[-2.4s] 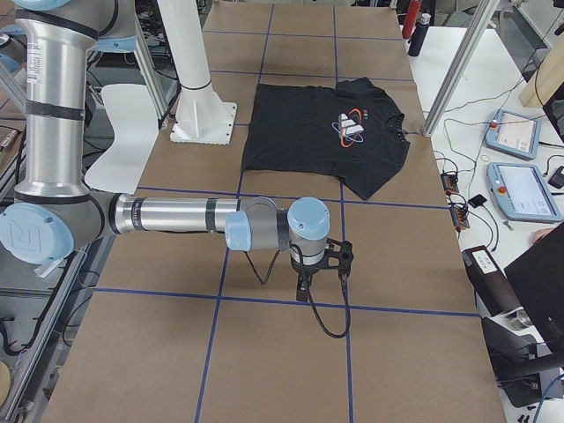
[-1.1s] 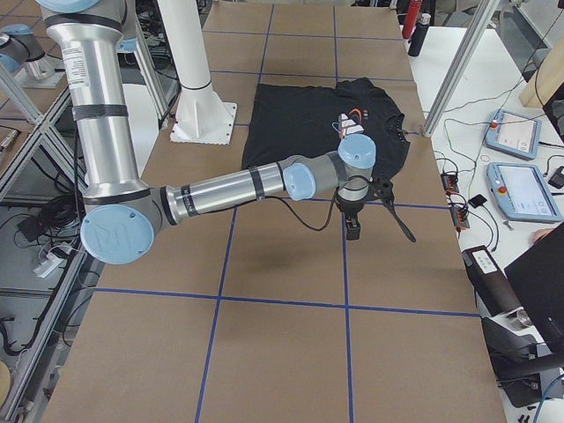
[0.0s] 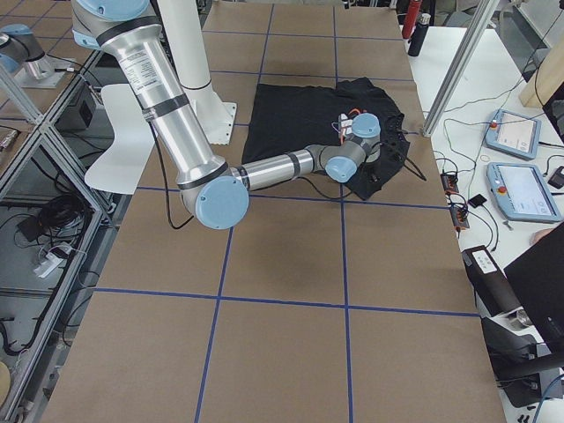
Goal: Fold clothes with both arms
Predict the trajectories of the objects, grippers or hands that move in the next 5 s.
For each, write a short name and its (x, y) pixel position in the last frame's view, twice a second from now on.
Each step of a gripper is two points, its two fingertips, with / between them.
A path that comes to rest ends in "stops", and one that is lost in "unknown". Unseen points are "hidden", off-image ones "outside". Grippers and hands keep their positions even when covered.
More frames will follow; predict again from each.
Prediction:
robot's right gripper: (365, 171)/(374, 190) (365, 176)/(375, 194) (364, 183)/(373, 199) (364, 187)/(371, 198) (365, 190)/(369, 199) (364, 191)/(370, 200) (363, 191)/(368, 201) (363, 192)/(367, 200) (366, 193)/(366, 194) (366, 178)/(366, 179) (362, 148)/(363, 149)

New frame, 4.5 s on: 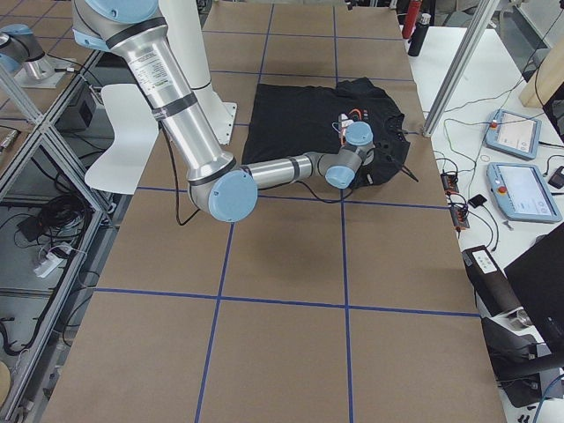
robot's left gripper: (353, 4)/(350, 9) (353, 4)/(350, 9) (352, 4)/(349, 10) (352, 4)/(350, 10) (355, 5)/(353, 10) (357, 22)/(356, 25) (368, 43)/(368, 47) (372, 62)/(373, 67) (368, 73)/(369, 78) stops
robot's right gripper: (366, 179)/(366, 180) (362, 149)/(363, 150) (367, 131)/(368, 131) (370, 130)/(370, 132) (367, 115)/(371, 129) (356, 102)/(361, 120) (343, 97)/(345, 116) stops

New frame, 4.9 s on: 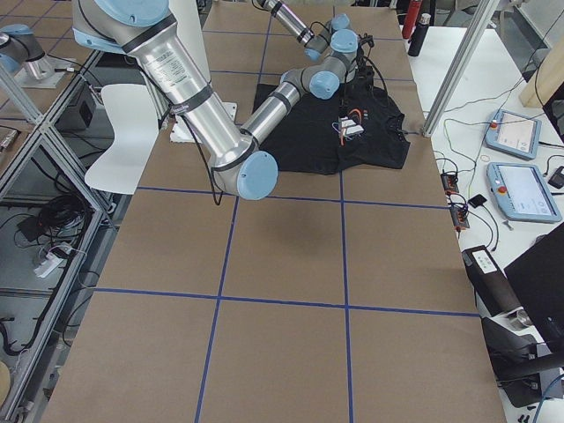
robot's left gripper: (367, 73)/(368, 79) (368, 75)/(368, 79) (368, 77)/(369, 77) (369, 76)/(369, 76) (371, 74)/(371, 74) (372, 86)/(372, 86) (373, 103)/(373, 103) (373, 101)/(374, 102) (355, 86)/(360, 89) (331, 68)/(335, 70) (320, 57)/(323, 57)
robot's right gripper: (341, 98)/(342, 116) (341, 98)/(342, 117) (341, 99)/(342, 118) (341, 100)/(342, 119) (341, 100)/(342, 119) (341, 103)/(342, 122) (343, 102)/(343, 121) (343, 103)/(344, 122) (337, 105)/(338, 124) (316, 116)/(316, 135) (288, 136)/(286, 157)

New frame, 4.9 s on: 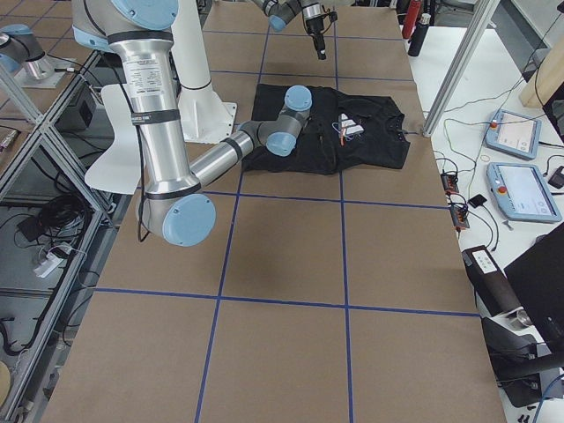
robot's left gripper: (321, 58)/(324, 59) (320, 55)/(322, 55) (319, 53)/(321, 53) (320, 53)/(321, 53) (319, 53)/(321, 53) (319, 53)/(321, 53) (301, 54)/(303, 54) (276, 68)/(278, 68) (265, 79)/(268, 80) (261, 81)/(264, 83) (260, 83)/(263, 84)
robot's right gripper: (294, 132)/(292, 153) (265, 148)/(263, 168) (252, 152)/(250, 171) (248, 154)/(246, 172) (247, 159)/(245, 168) (244, 160)/(244, 160) (244, 152)/(244, 152) (244, 146)/(244, 146) stops

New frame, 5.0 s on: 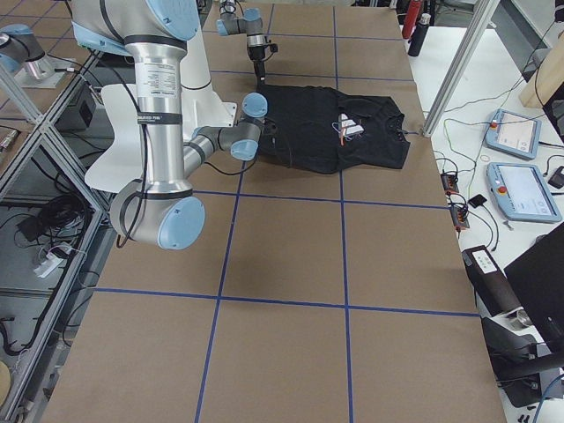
black printed t-shirt: (323, 129) (323, 129) (323, 129) (313, 130) (303, 131) (298, 130) (293, 129) (304, 128) (318, 127) (323, 128) (325, 128)
robot's left gripper: (260, 83)/(263, 85) (261, 86)/(262, 86) (261, 85)/(261, 85) (255, 78)/(256, 78) (234, 75)/(234, 75) (226, 68)/(226, 68) (246, 66)/(246, 66) (273, 61)/(273, 61) (304, 62)/(304, 62) (325, 64)/(325, 64) (335, 70)/(335, 70)
robot's right gripper: (245, 142)/(245, 142) (245, 142)/(245, 143) (246, 143)/(246, 144) (235, 148)/(235, 149) (220, 150)/(220, 151) (216, 145)/(216, 146) (241, 135)/(241, 136) (278, 127)/(278, 127) (316, 125)/(316, 126) (344, 132)/(344, 133) (359, 141)/(359, 142)

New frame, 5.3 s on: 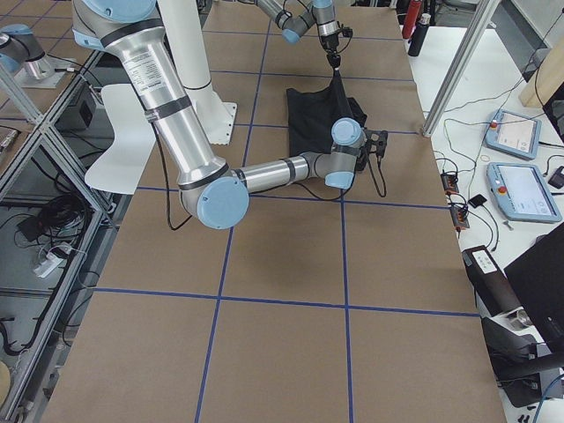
robot's left gripper: (337, 75)/(337, 75) (338, 77)/(338, 77) (341, 78)/(341, 78) (344, 75)/(345, 75) (349, 63)/(355, 65) (345, 55)/(352, 57) stops
robot's right gripper: (364, 148)/(364, 149) (367, 159)/(367, 160) (368, 152)/(368, 153) (369, 149)/(368, 152) (361, 138)/(356, 157) (326, 145)/(318, 166) (301, 160)/(293, 179) (300, 162)/(292, 182) (300, 164)/(293, 180) (298, 165)/(292, 180) (295, 170)/(293, 173)

